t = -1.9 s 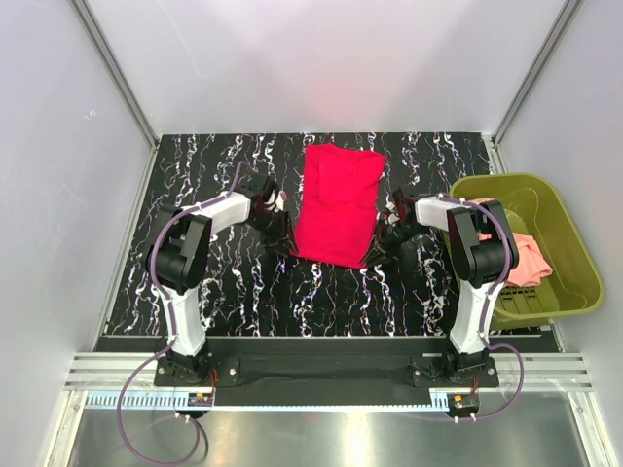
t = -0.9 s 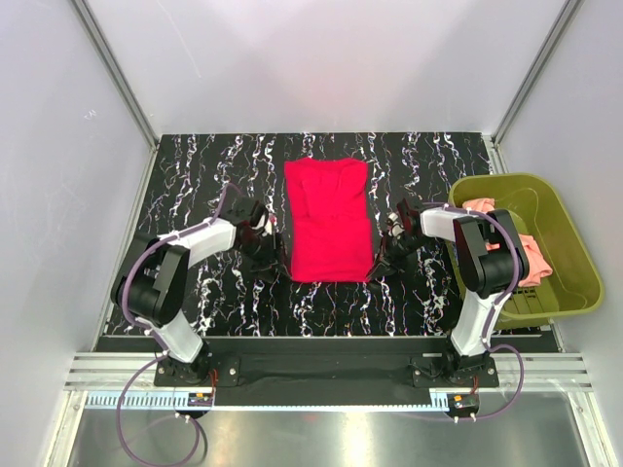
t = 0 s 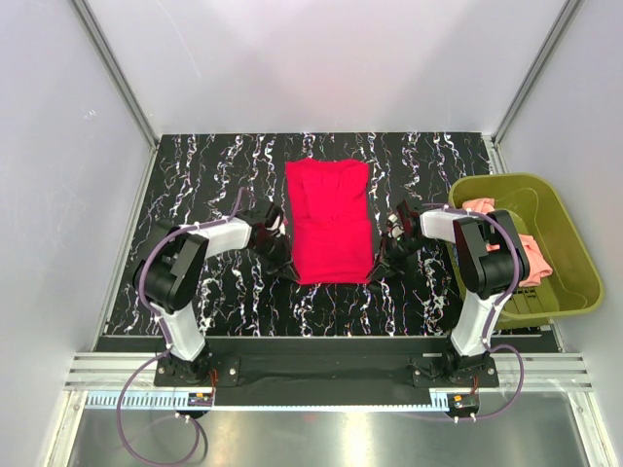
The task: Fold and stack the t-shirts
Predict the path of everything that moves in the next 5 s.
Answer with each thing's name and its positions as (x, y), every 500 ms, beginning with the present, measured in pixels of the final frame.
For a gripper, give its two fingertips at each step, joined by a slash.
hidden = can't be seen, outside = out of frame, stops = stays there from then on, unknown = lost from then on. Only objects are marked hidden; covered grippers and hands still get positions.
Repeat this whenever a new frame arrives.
red t-shirt: (330, 222) (319, 229) (316, 221) (315, 217) (315, 210) (316, 203) (316, 203) (315, 209) (311, 231) (307, 254) (307, 254)
robot's left gripper: (298, 279)/(298, 279) (285, 294)/(285, 294) (280, 235)/(280, 235) (282, 209)/(282, 209) (281, 198)/(282, 198) (278, 178)/(290, 168) (268, 185)/(284, 176) (280, 220)/(293, 214) (276, 263)/(290, 258) (254, 228)/(273, 223) (257, 236)/(270, 232)
robot's right gripper: (368, 280)/(368, 280) (356, 292)/(356, 292) (351, 230)/(351, 230) (348, 204)/(348, 204) (346, 197)/(346, 197) (347, 168)/(355, 177) (347, 180)/(358, 189) (335, 216)/(342, 220) (338, 265)/(346, 268) (332, 221)/(349, 223) (336, 229)/(345, 229)

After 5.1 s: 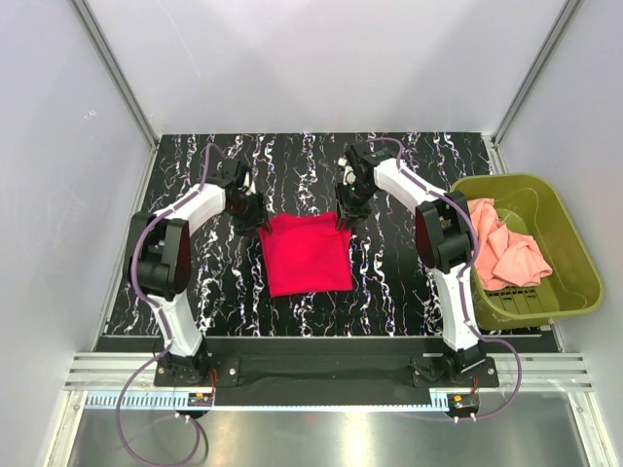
red t-shirt: (307, 254) (307, 254) (307, 253) (308, 253) (308, 252) (308, 250) (309, 235) (312, 217) stops
robot's left gripper: (258, 236)/(271, 232) (266, 238)/(274, 235) (267, 234)/(276, 231) (266, 233)/(276, 229) (273, 227)/(274, 227) (272, 221)/(272, 221) (275, 200)/(275, 200) (271, 183)/(277, 181) (258, 177)/(272, 172) (304, 218)/(328, 217) (307, 218)/(329, 219)
robot's right gripper: (336, 229)/(345, 230) (335, 229)/(343, 230) (335, 229)/(342, 230) (335, 229)/(342, 230) (336, 230)/(341, 231) (340, 229)/(340, 229) (339, 209)/(339, 209) (349, 194)/(357, 197) (354, 186)/(370, 192) (351, 209)/(373, 215) (374, 236)/(395, 241)

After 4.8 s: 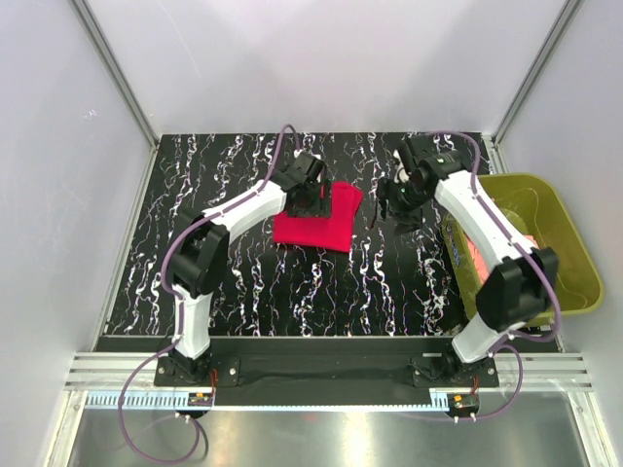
red t-shirt: (314, 214) (313, 214) (312, 213) (311, 213) (311, 213) (298, 208) (243, 189) (205, 169) (192, 163) (186, 162) (185, 163)
robot's left gripper: (305, 216)/(328, 216) (306, 227)/(328, 229) (293, 222)/(320, 226) (268, 173)/(292, 176) (271, 196)/(293, 196) (274, 195)/(274, 195) (210, 170)/(210, 170) (186, 145)/(186, 145) (161, 143)/(161, 143) (151, 137)/(176, 141) (165, 141)/(196, 140)
robot's right gripper: (371, 229)/(393, 234) (377, 241)/(398, 246) (376, 243)/(396, 248) (373, 244)/(393, 249) (372, 249)/(392, 254) (370, 251)/(389, 256) (366, 261)/(384, 267) (368, 265)/(387, 269) (371, 262)/(389, 266) (372, 262)/(390, 266) (365, 246)/(383, 253)

